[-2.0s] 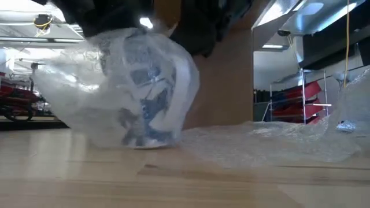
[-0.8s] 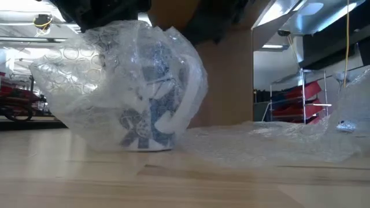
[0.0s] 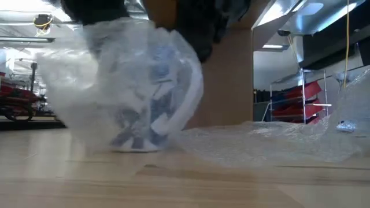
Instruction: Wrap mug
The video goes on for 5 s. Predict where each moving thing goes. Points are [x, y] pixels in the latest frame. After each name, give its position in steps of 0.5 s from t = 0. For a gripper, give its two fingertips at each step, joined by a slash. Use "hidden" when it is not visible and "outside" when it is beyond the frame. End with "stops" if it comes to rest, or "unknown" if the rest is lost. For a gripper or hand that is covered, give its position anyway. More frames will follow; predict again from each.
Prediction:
blue and white floral mug: [143, 90] [145, 90] [143, 89] [140, 89] [141, 89] [144, 89] [141, 87] [135, 86] [142, 90] [156, 97] [170, 105]
bubble wrap sheet: [121, 84] [125, 84] [123, 84] [117, 84] [115, 82] [119, 76] [115, 76] [110, 79] [122, 80] [141, 83] [160, 86]
left gripper: [95, 58]/[102, 55] [101, 59]/[108, 57] [103, 66]/[110, 62] [101, 70]/[108, 67] [101, 64]/[108, 61] [101, 52]/[108, 50] [98, 54]/[106, 52] [96, 66]/[104, 63] [99, 68]/[107, 64] [102, 69]/[111, 64] [105, 70]/[114, 63]
right gripper: [175, 65]/[186, 68] [175, 65]/[186, 68] [168, 56]/[179, 59] [161, 50]/[171, 53] [165, 58]/[175, 61] [166, 54]/[177, 58] [167, 47]/[177, 49] [168, 41]/[175, 42] [166, 38]/[174, 40] [172, 26]/[180, 26] [177, 14]/[186, 13]

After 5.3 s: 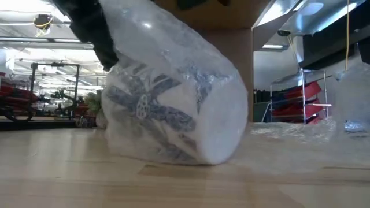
blue and white floral mug: [178, 110] [164, 93] [150, 76] [130, 85] [124, 83] [122, 81] [122, 83] [121, 84] [121, 84] [123, 84] [131, 83]
bubble wrap sheet: [171, 88] [165, 79] [159, 71] [149, 81] [133, 80] [124, 77] [132, 78] [136, 79] [136, 79] [129, 79] [136, 78]
left gripper: [108, 70]/[117, 62] [106, 56]/[116, 48] [105, 41]/[116, 35] [118, 40]/[129, 35] [115, 42]/[125, 38] [108, 43]/[118, 39] [102, 43]/[112, 39] [98, 43]/[109, 39] [98, 44]/[108, 40] [97, 44]/[107, 40] [104, 34]/[114, 31]
right gripper: [180, 7]/[190, 5] [197, 55]/[203, 51] [214, 104]/[217, 97] [248, 96]/[251, 89] [202, 56]/[206, 55] [166, 30]/[171, 34] [176, 31]/[181, 35] [183, 32]/[189, 36] [183, 32]/[189, 35] [173, 25]/[180, 28] [175, 27]/[183, 30]

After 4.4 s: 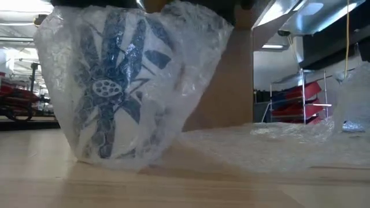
blue and white floral mug: [121, 84] [129, 83] [138, 83] [124, 97] [116, 96] [112, 84] [109, 75] [109, 75] [103, 72] [94, 68] [96, 72]
bubble wrap sheet: [128, 80] [135, 79] [142, 77] [129, 96] [124, 96] [124, 84] [125, 74] [116, 73] [101, 72] [110, 72] [133, 77]
left gripper: [95, 46]/[106, 42] [103, 36]/[113, 33] [110, 26]/[120, 23] [82, 63]/[92, 58] [62, 82]/[73, 76] [49, 90]/[60, 82] [39, 81]/[51, 73] [43, 38]/[55, 32] outside outside outside
right gripper: [172, 24]/[179, 28] [174, 27]/[182, 30] [176, 29]/[185, 32] [172, 54]/[176, 48] [174, 52]/[178, 45] [182, 33]/[188, 30] [194, 25]/[202, 27] [197, 38]/[206, 42] [177, 27]/[186, 30] [183, 37]/[191, 39] [192, 34]/[200, 37]

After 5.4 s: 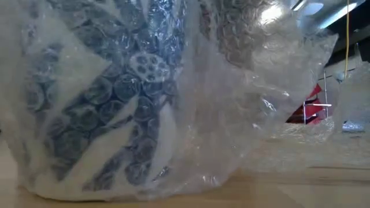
blue and white floral mug: [98, 75] [109, 73] [121, 71] [126, 70] [121, 70] [119, 70] [144, 81] [173, 94] [220, 103] [191, 103] [131, 90]
bubble wrap sheet: [153, 81] [157, 81] [161, 81] [163, 81] [158, 81] [151, 82] [158, 86] [166, 91] [188, 101] [165, 100] [115, 90]
left gripper: outside outside outside [46, 38]/[58, 29] [56, 30]/[68, 24] [58, 21]/[69, 16] [60, 28]/[72, 20] [63, 37]/[74, 27] [124, 38]/[109, 73] [90, 77]/[93, 83] outside
right gripper: [199, 32]/[208, 35] outside outside outside outside outside outside outside outside [299, 120]/[277, 113] [239, 127]/[226, 119]

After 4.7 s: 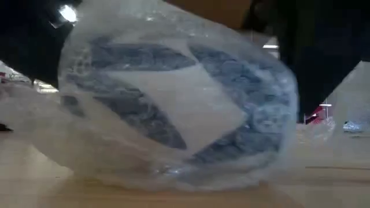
blue and white floral mug: [177, 103] [108, 84] [56, 69] [77, 70] [96, 84] [97, 84] [101, 85] [107, 86] [111, 84] [110, 76] [106, 78]
bubble wrap sheet: [153, 99] [95, 86] [53, 74] [73, 70] [87, 76] [88, 76] [92, 77] [98, 78] [103, 78] [108, 72] [102, 73]
left gripper: [72, 95]/[87, 87] outside outside outside outside [84, 20]/[92, 17] [89, 22]/[98, 19] [96, 24]/[105, 21] [99, 26]/[108, 24] [90, 29]/[98, 26] [82, 26]/[91, 24]
right gripper: [299, 120]/[277, 113] [208, 130]/[201, 123] [141, 129]/[146, 122] [160, 106]/[163, 99] [143, 157]/[141, 148] [149, 160]/[147, 152] [150, 161]/[148, 153] [150, 161]/[148, 153] [152, 162]/[149, 154] [160, 164]/[155, 156] [159, 164]/[154, 156]

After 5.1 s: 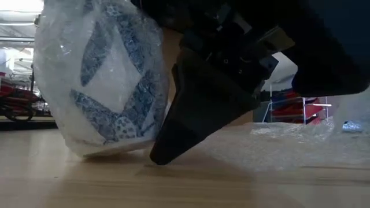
blue and white floral mug: [105, 78] [112, 79] [140, 84] [143, 85] [146, 87] [142, 87] [129, 87] [116, 86] [111, 86] [133, 88] [150, 66]
bubble wrap sheet: [101, 73] [107, 75] [133, 78] [133, 79] [134, 79] [129, 80] [118, 79] [106, 79] [102, 79] [128, 81] [151, 64]
left gripper: [81, 26]/[90, 23] [87, 28]/[95, 25] [124, 14]/[133, 12] [125, 14]/[134, 12] [127, 14]/[135, 12] [124, 16]/[133, 13] [116, 19]/[125, 16] [107, 22]/[118, 19] [101, 17]/[112, 14] [104, 20]/[114, 17] [123, 12]/[132, 9]
right gripper: [158, 164]/[154, 156] [167, 145]/[163, 137] [188, 87]/[186, 78] [193, 87]/[190, 78] [199, 88]/[194, 78] [199, 81]/[195, 71] [189, 63]/[191, 55] [180, 45]/[187, 38] [139, 8]/[147, 10] [143, 70]/[159, 65] [161, 50]/[172, 46]

